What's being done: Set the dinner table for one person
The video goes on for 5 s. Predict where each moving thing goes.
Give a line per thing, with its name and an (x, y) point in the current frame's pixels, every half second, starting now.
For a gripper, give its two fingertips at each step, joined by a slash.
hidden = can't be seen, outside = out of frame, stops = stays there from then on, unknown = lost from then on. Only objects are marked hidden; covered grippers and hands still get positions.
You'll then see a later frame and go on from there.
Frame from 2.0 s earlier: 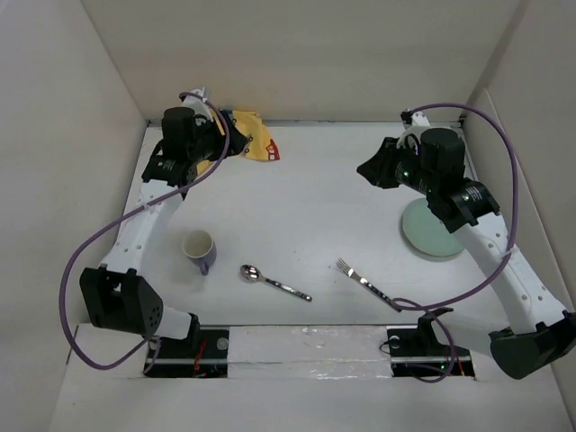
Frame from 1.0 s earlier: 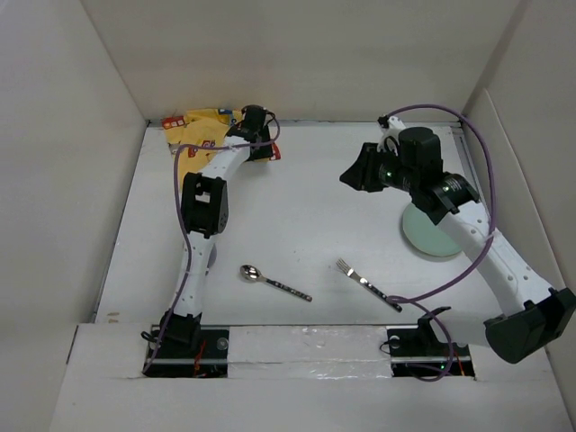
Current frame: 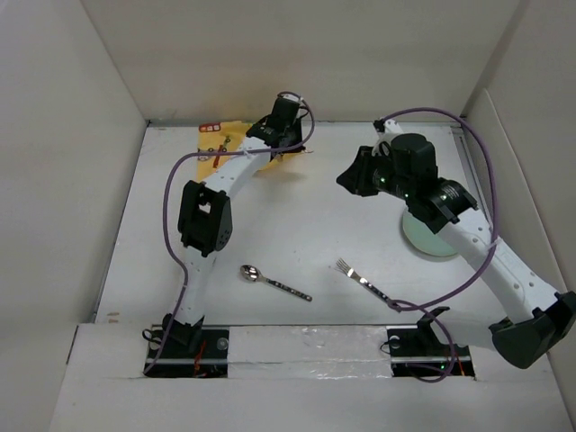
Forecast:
yellow car-print placemat: (245, 151) (267, 159) (320, 141) (300, 173) (284, 180) (282, 179) (276, 176) (277, 177) (275, 177) (281, 186) (284, 186)
robot's left gripper: (297, 147)/(299, 147) (317, 182)/(319, 183) (286, 62)/(288, 61) (260, 88)/(261, 87) (249, 120)/(251, 119) (249, 123)/(250, 122) (240, 99)/(241, 98) (240, 112)/(242, 111) (238, 112)/(240, 111) (223, 102)/(225, 101) (206, 110)/(208, 109)
robot's right gripper: (337, 178)/(340, 178) (361, 180)/(361, 180) (353, 167)/(373, 172) (340, 187)/(362, 194) (312, 243)/(329, 242) (306, 243)/(308, 242) (316, 206)/(327, 203) (309, 251)/(326, 245) (316, 243)/(316, 243) (348, 148)/(348, 148) (377, 123)/(377, 123)

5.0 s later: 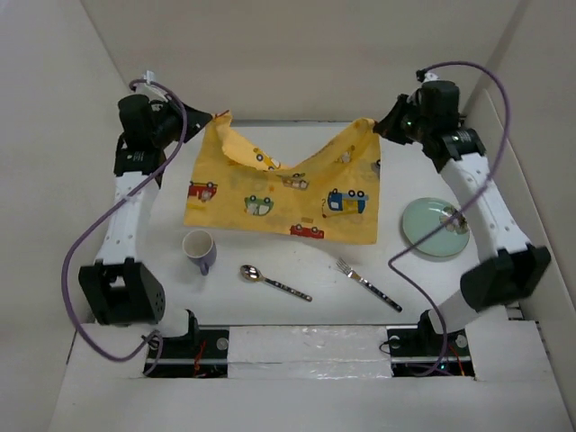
yellow car-print placemat: (284, 186) (291, 191) (292, 188) (292, 188) (292, 188) (296, 191) (298, 195) stops
pale green plate: (435, 228) (435, 228) (435, 228) (435, 228) (435, 228) (435, 228) (435, 228) (434, 226) (432, 213) (392, 198) (314, 183)
robot's left gripper: (209, 116)/(210, 114) (218, 141)/(229, 130) (222, 157)/(226, 156) (259, 205)/(273, 206) (261, 224)/(267, 225) (268, 231)/(270, 231) (264, 221)/(278, 223) (284, 201)/(292, 202) (284, 209)/(292, 210) (283, 176)/(297, 177) (257, 153)/(273, 153)
robot's right gripper: (374, 127)/(374, 127) (353, 134)/(363, 140) (373, 183)/(373, 183) (372, 225)/(385, 232) (375, 234)/(378, 236) (386, 231)/(386, 231) (388, 216)/(399, 223) (440, 242)/(445, 260) (438, 241)/(438, 241) (422, 188)/(422, 188) (326, 186)/(326, 186)

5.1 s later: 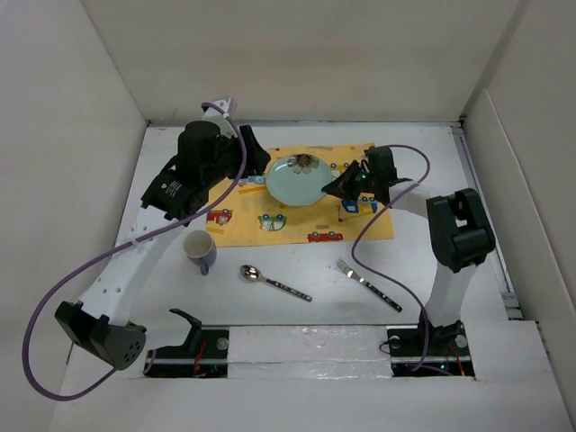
pale green plate: (299, 180) (292, 191) stops
purple mug: (200, 250) (200, 250) (200, 250) (200, 250) (202, 250) (213, 246) (344, 136) (356, 153) (363, 159) stops
robot's left gripper: (252, 156)/(269, 156) (245, 171)/(262, 169) (233, 151)/(247, 150) (215, 139)/(226, 137) (196, 159)/(210, 155) (201, 162)/(218, 158) (253, 168)/(270, 167) (270, 169)/(286, 168) (272, 171)/(288, 171) (268, 172)/(274, 172) (253, 168)/(265, 168)
robot's right gripper: (322, 189)/(322, 189) (314, 199)/(315, 200) (321, 193)/(331, 200) (248, 214)/(261, 214) (202, 240)/(219, 238) (223, 239)/(223, 239) (362, 139)/(362, 139) (371, 158)/(371, 158) (374, 156)/(379, 158) (384, 145)/(384, 145) (296, 272)/(311, 264)

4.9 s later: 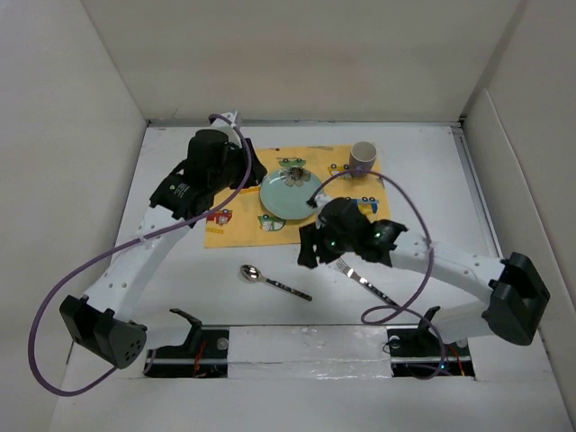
metal spoon with dark handle: (275, 283) (279, 274) (303, 228) (330, 202) (335, 194) stops
metal fork with dark handle: (368, 284) (368, 284) (368, 284) (368, 284) (368, 284) (368, 284) (366, 285) (361, 288) (347, 286) (338, 277) (282, 217)
robot's left gripper: (256, 170)/(265, 170) (245, 161)/(258, 160) (235, 138)/(250, 137) (258, 167)/(271, 167) (262, 172)/(274, 172) (267, 180)/(277, 180) (268, 181)/(278, 182) (260, 179)/(271, 180) (260, 179)/(271, 179) (252, 177)/(263, 177) (211, 170)/(222, 167)
robot's right gripper: (299, 258)/(314, 251) (279, 287)/(286, 281) (296, 244)/(296, 244) (338, 202)/(338, 202) (333, 198)/(343, 198) (356, 255)/(363, 256) (354, 286)/(379, 289) (359, 282)/(361, 282) (336, 273)/(350, 274) (346, 294)/(346, 294) (269, 207)/(271, 207)

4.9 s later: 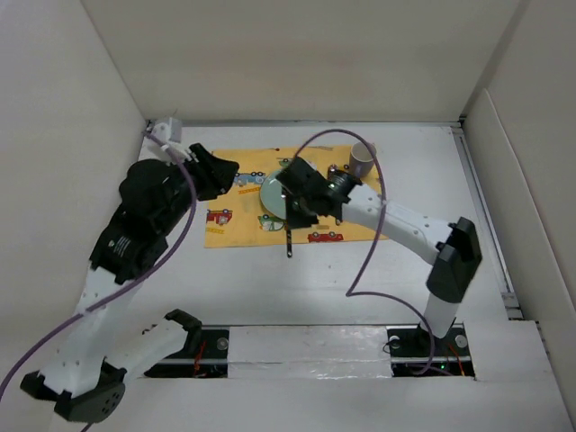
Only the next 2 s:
metal fork with dark handle: (287, 220) (250, 197) (244, 194) stops
robot's left gripper: (225, 165)/(236, 163) (210, 191)/(221, 188) (212, 200)/(224, 197) (214, 200)/(227, 196) (223, 161)/(248, 154)
robot's right gripper: (289, 225)/(290, 225) (251, 205)/(252, 205) (244, 203)/(245, 203) (238, 204)/(249, 205) (291, 147)/(319, 149)

